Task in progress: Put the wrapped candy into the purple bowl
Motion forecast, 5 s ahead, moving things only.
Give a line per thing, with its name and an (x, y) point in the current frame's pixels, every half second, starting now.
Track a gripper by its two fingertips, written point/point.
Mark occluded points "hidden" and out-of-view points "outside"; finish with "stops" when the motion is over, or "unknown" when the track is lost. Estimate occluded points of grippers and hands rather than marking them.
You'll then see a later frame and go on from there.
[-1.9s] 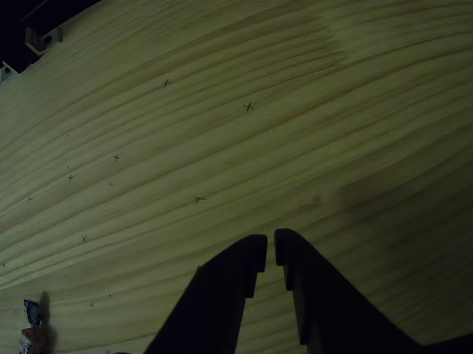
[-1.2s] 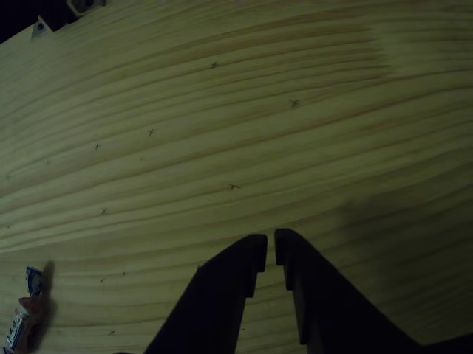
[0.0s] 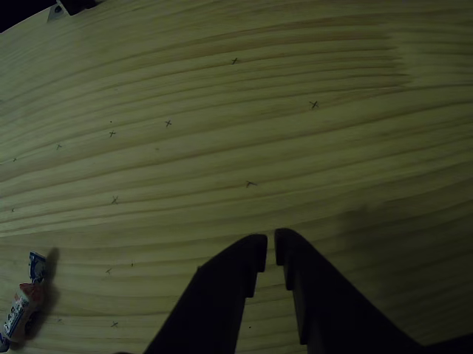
wrapped candy: (24, 310) (26, 294) (28, 279) (37, 165) (157, 131) (212, 113) (253, 150) (293, 187) (226, 181) (218, 194) (209, 208)
black gripper: (260, 237)/(282, 232) (260, 237)/(282, 232) (260, 237)/(282, 232) (257, 237)/(282, 232) (263, 237)/(282, 232) (263, 237)/(282, 231) (233, 235)/(282, 231) (202, 232)/(282, 232) (182, 233)/(282, 231) stops

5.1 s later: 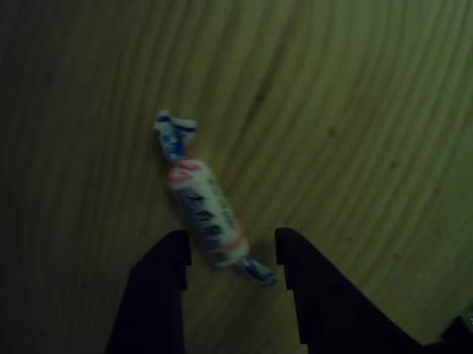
wrapped candy: (208, 210) (224, 229) (240, 236) (255, 240) (254, 242) (254, 241) (254, 239) (255, 240) (209, 230) (170, 232) (38, 271)
black gripper: (182, 233)/(282, 231) (184, 232)/(282, 231) (203, 233)/(282, 232) (225, 235)/(282, 232) (225, 236)/(281, 234) (225, 236)/(281, 234) (225, 235)/(282, 232) (225, 235)/(282, 232) (203, 234)/(282, 232) (251, 239)/(281, 234) (260, 243)/(280, 238)

